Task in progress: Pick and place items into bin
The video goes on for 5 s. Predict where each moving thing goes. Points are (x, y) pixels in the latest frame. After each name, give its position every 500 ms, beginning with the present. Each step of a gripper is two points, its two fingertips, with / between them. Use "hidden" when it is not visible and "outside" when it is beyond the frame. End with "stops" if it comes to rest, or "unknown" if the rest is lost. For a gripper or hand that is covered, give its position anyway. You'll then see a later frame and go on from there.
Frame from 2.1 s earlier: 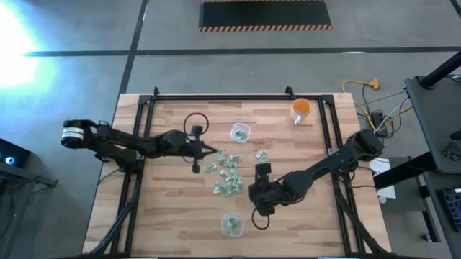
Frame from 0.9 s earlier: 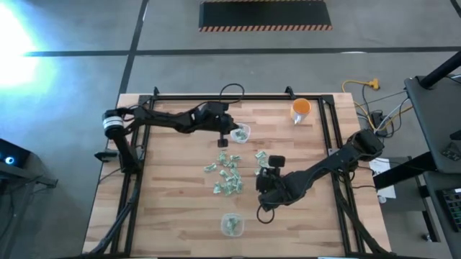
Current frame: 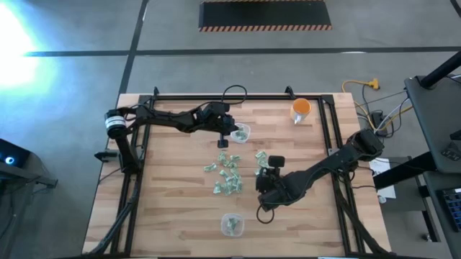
robot's left gripper: (238, 129)/(238, 129) (238, 128)/(238, 129) (238, 126)/(238, 131) (223, 129)/(222, 134) (214, 134)/(214, 140) (205, 141)/(204, 146) stops
robot's right gripper: (264, 175)/(264, 173) (264, 175)/(264, 173) (263, 175)/(264, 173) (275, 177)/(275, 175) (273, 179)/(274, 177) (275, 184)/(279, 178) (276, 185)/(281, 179) (278, 186)/(280, 183) (277, 186)/(277, 186) (265, 191)/(265, 191) (251, 202)/(251, 202)

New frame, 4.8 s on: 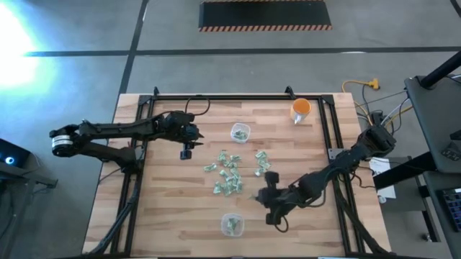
small green wrapped candy: (253, 197) (243, 213) (238, 217) (233, 222) (230, 225) stops
robot's left gripper: (204, 138)/(203, 143) (204, 139)/(204, 144) (205, 139)/(205, 144) (205, 139)/(205, 144) (205, 139)/(205, 144) (205, 139)/(205, 144) (204, 150)/(203, 155) (209, 160)/(208, 165) (211, 165)/(210, 170) stops
robot's right gripper: (256, 199)/(256, 199) (246, 214)/(246, 214) (241, 226)/(241, 226) (234, 230)/(234, 230) (232, 225)/(232, 225) (233, 225)/(231, 222) (244, 208)/(243, 205) (252, 200)/(251, 197) (257, 193)/(257, 190) stops

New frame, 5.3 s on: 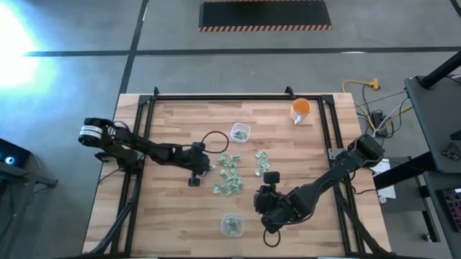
small green wrapped candy: (211, 167) (213, 165) (219, 153) (227, 138) (237, 133) stops
robot's left gripper: (211, 168)/(211, 169) (213, 167)/(213, 167) (218, 153)/(218, 154) (224, 135)/(224, 136) (238, 131)/(238, 131) (239, 129)/(239, 129) (238, 127)/(239, 131) (234, 127)/(234, 132) (213, 138)/(213, 143) (205, 140)/(205, 146) (204, 140)/(204, 145)
robot's right gripper: (257, 193)/(257, 191) (257, 193)/(257, 191) (257, 193)/(257, 191) (257, 194)/(257, 191) (257, 194)/(257, 191) (257, 194)/(257, 191) (257, 194)/(257, 191) (258, 187)/(258, 184) (261, 175)/(262, 173) (259, 174)/(260, 171) (259, 177)/(261, 168)

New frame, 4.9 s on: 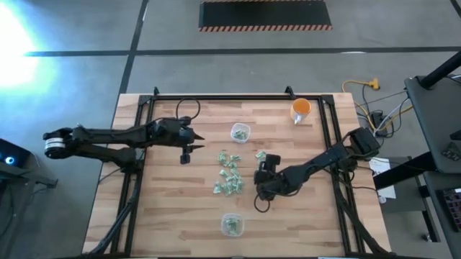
small green wrapped candy: hidden hidden hidden hidden (254, 172) (246, 190) (240, 209) (237, 215) (235, 220) (232, 224) (233, 224)
robot's left gripper: (204, 140)/(204, 145) (204, 140)/(204, 145) (204, 140)/(204, 145) (204, 140)/(204, 145) (204, 140)/(204, 145) (204, 140)/(204, 145) (204, 140)/(204, 145) (204, 140)/(204, 145) (204, 140)/(204, 146) (204, 140)/(204, 146) (209, 149)/(209, 154)
robot's right gripper: (260, 177)/(261, 169) (260, 175)/(261, 168) (260, 171)/(260, 170) (260, 171)/(260, 171) (257, 173)/(257, 173) (248, 191)/(248, 191) (241, 210)/(241, 210) (236, 225)/(236, 225) (235, 224)/(235, 224) (235, 224)/(233, 222) (240, 216)/(238, 212)

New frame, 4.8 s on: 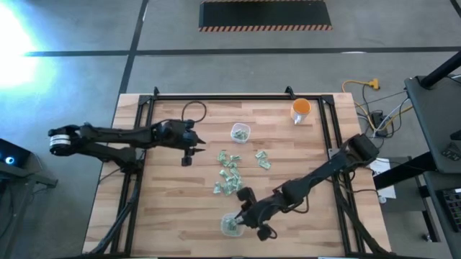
robot's left gripper: (206, 144)/(205, 149) (215, 157)/(213, 162) (219, 158)/(218, 163) (220, 156)/(220, 161) (221, 156)/(220, 161) (223, 157)/(222, 162) (222, 159)/(222, 162) (222, 160)/(222, 160) (222, 161)/(222, 162) stops
robot's right gripper: (237, 221)/(236, 217) (244, 208)/(243, 205) (248, 200)/(247, 197) stops

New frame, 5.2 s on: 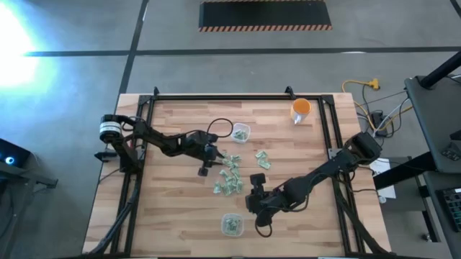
small green wrapped candy: (228, 163) (229, 163) (229, 163) (229, 163) (229, 163) (230, 163) (231, 162) (233, 159) (236, 144) (240, 134) (242, 130)
robot's left gripper: (225, 159)/(224, 164) (225, 159)/(224, 160) (224, 162)/(224, 162) (225, 160)/(224, 164) (226, 161)/(225, 165) (229, 161)/(228, 165) (229, 162)/(229, 162) (230, 159)/(230, 159) (236, 142)/(236, 142) (238, 129)/(238, 129) (240, 130)/(240, 130)

